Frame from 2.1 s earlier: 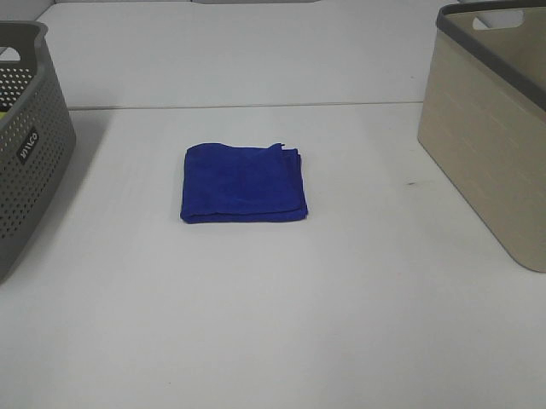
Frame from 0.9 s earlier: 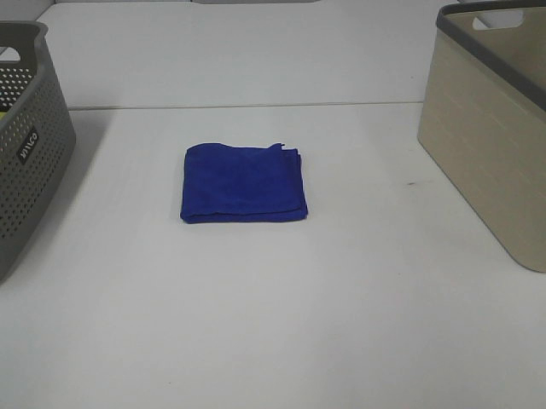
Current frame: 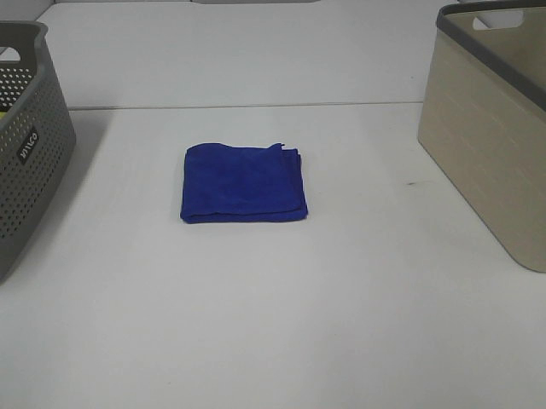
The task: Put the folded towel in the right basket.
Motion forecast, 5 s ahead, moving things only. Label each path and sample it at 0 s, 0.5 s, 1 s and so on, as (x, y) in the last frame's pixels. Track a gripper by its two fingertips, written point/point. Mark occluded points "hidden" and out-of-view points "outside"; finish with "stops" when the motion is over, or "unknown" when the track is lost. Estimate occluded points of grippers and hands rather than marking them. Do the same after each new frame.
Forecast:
folded blue towel: (243, 183) (243, 183) (243, 183) (243, 183) (243, 183) (243, 183) (243, 183) (243, 183) (239, 184) (221, 187) (229, 137)
black robot gripper: outside outside outside outside outside outside (269, 116)/(331, 136) (267, 162)/(321, 178) (264, 168)/(314, 185) (229, 185)/(265, 193) (227, 202)/(237, 202)

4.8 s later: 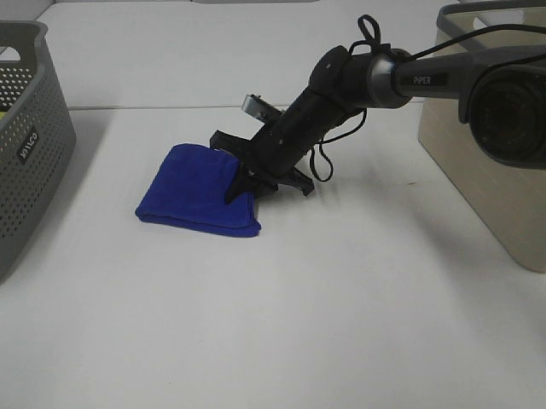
folded blue towel: (205, 190) (265, 57) hidden hidden hidden hidden hidden hidden hidden hidden hidden
black robot gripper: (227, 202)/(237, 202) outside outside outside outside (531, 18)/(544, 26) outside outside outside outside outside

